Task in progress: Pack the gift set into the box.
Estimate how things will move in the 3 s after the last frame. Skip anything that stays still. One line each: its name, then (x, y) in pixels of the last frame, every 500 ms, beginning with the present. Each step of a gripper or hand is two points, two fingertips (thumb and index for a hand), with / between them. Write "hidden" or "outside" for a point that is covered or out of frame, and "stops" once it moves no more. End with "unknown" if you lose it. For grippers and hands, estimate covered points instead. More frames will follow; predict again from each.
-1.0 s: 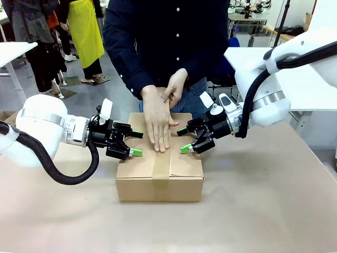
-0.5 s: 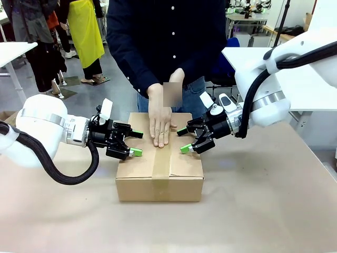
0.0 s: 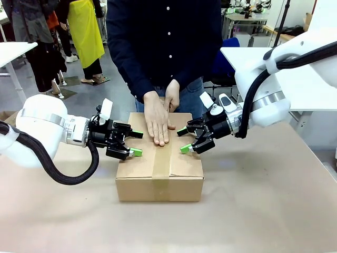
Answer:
hand on the left: (175, 128)/(167, 142) (174, 116)/(168, 130) outside outside outside outside (144, 113)/(140, 120)
hand on the right: (165, 111)/(170, 112) (166, 111)/(170, 114) (175, 114)/(179, 117) (185, 116)/(189, 120) (193, 118)/(196, 122) (189, 116)/(193, 121) (196, 119)/(201, 123)
robot's left gripper: (142, 155)/(143, 137) (142, 155)/(143, 137) (142, 155)/(143, 137) (142, 155)/(143, 137) (142, 154)/(143, 137) (92, 143)/(97, 126) (6, 134)/(18, 121)
robot's right gripper: (178, 135)/(181, 150) (178, 135)/(181, 150) (178, 135)/(181, 150) (178, 135)/(181, 150) (178, 135)/(181, 150) (224, 111)/(231, 123) (290, 139)/(299, 144)

